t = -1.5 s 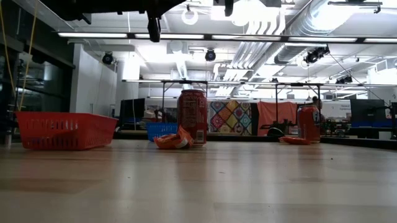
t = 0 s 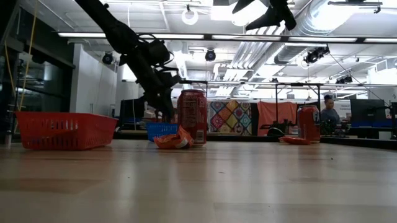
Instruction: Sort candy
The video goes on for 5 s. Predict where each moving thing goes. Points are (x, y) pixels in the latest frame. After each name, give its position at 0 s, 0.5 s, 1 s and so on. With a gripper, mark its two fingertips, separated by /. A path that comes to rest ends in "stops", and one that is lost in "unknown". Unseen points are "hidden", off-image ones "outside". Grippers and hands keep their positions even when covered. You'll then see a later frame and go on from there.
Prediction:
orange candy packet: (174, 139) (174, 139) (174, 139) (174, 139) (165, 136) (161, 71) (164, 29) (168, 29) (174, 73) (173, 108) hidden
robot's left gripper: (171, 114)/(173, 113) (172, 86)/(180, 77) (158, 79)/(161, 67) (171, 123)/(171, 124) (163, 148)/(163, 150) (155, 71)/(155, 71) (163, 36)/(163, 35) (167, 31)/(167, 31) (177, 70)/(177, 70) (163, 125)/(164, 125) (168, 108)/(174, 106)
robot's right gripper: (233, 14)/(246, 29) (231, 15)/(244, 31) (232, 17)/(245, 33) (232, 18)/(245, 33) (233, 18)/(245, 34) (229, 12)/(241, 31) outside/(215, 21) (196, 13)/(205, 35) (209, 8)/(218, 28) (240, 2)/(249, 22) outside/(254, 17)

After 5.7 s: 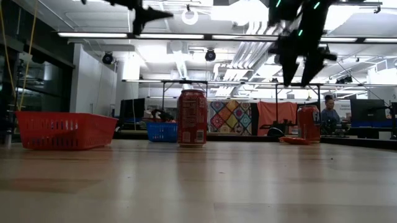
orange candy packet: (295, 141) (295, 141) (292, 133) (280, 102) hidden hidden hidden (169, 4) (175, 44) (181, 75) hidden
robot's left gripper: (173, 18)/(176, 1) outside outside outside outside outside outside outside (153, 46)/(153, 46) (183, 95)/(183, 95) (178, 118)/(178, 118)
robot's right gripper: (286, 86)/(302, 86) (287, 132)/(300, 129) (294, 145)/(300, 143) (272, 88)/(272, 88) outside outside outside outside outside/(234, 1) outside/(239, 6) outside/(244, 16)

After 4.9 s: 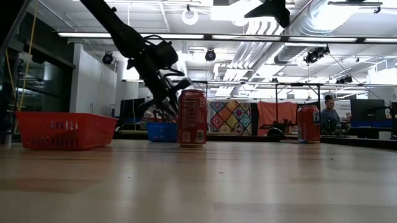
orange candy packet: hidden hidden hidden hidden hidden hidden hidden hidden (92, 62) (164, 2) (176, 14)
robot's left gripper: (179, 117)/(179, 117) (178, 119)/(181, 117) (187, 110)/(195, 103) (184, 47)/(189, 36) outside (58, 62)/(14, 43) (11, 122)/outside (2, 151)/outside (56, 90)/(56, 90) outside (175, 4)/(175, 4)
robot's right gripper: outside/(244, 16) outside/(244, 17) outside/(244, 17) (241, 1)/(245, 19) (244, 6)/(248, 23) (252, 18)/(256, 33) (253, 20)/(257, 35) (257, 24)/(260, 38) (257, 24)/(260, 38) (242, 2)/(245, 19) outside/(237, 1)

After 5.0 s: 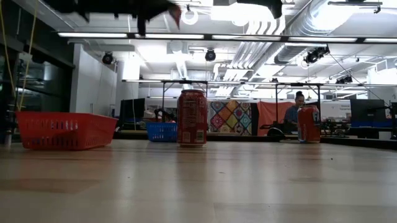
orange candy packet: (176, 14) (167, 90) (162, 117) hidden hidden hidden hidden hidden hidden hidden hidden
robot's left gripper: (175, 4)/(175, 4) (171, 82)/(171, 82) (164, 114)/(164, 114) (155, 109)/(160, 109) (165, 51)/(170, 41) (138, 16)/outside (103, 11)/outside outside outside outside outside
robot's right gripper: outside/(237, 1) outside/(231, 15) outside/(229, 17) outside/(226, 12) outside/(225, 8) outside/(225, 8) outside/(231, 19) (247, 7)/(252, 30) outside/(270, 13) outside/(271, 14) outside/(271, 16)

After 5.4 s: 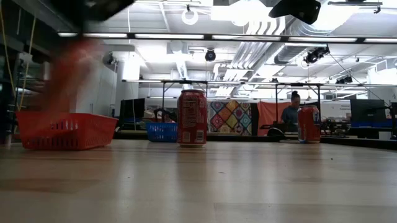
orange candy packet: (66, 84) (76, 95) (86, 105) (96, 115) (104, 108) (112, 100) (124, 97) (154, 110) (171, 119) stops
robot's left gripper: (76, 51)/(76, 50) (138, 1)/(138, 1) (148, 30)/(148, 30) (117, 57)/(119, 56) (85, 93)/(101, 89) (91, 116)/(107, 111) (140, 66)/(140, 66) (172, 82)/(172, 82) (166, 112)/(166, 112) (164, 108)/(167, 107) (164, 56)/(169, 51)
robot's right gripper: outside/(270, 16) outside/(268, 18) outside outside/(238, 6) (245, 8)/(251, 26) (246, 10)/(252, 28) (245, 10)/(253, 29) (238, 7)/(248, 24) (238, 6)/(249, 24) (238, 8)/(250, 25) (233, 4)/(243, 22)

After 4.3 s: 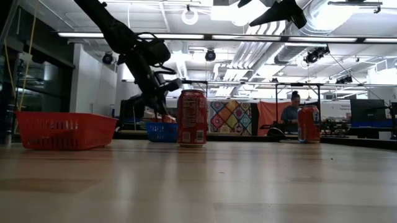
robot's left gripper: (166, 115)/(166, 115) (163, 83)/(168, 81) (154, 17)/(158, 9) (159, 25)/(163, 18) (158, 9)/(161, 1) (147, 4)/outside (145, 6)/(148, 0) (145, 6)/(148, 0) (145, 6)/(149, 0) (145, 7)/(149, 0) (145, 10)/(149, 4)
robot's right gripper: (238, 8)/(250, 25) (237, 5)/(248, 23) (240, 44)/(252, 54) (275, 89)/(291, 92) (285, 112)/(298, 116) (302, 134)/(303, 134) (298, 140)/(298, 140) (291, 146)/(291, 146) (288, 125)/(288, 125) (294, 137)/(294, 137) (287, 144)/(287, 144)

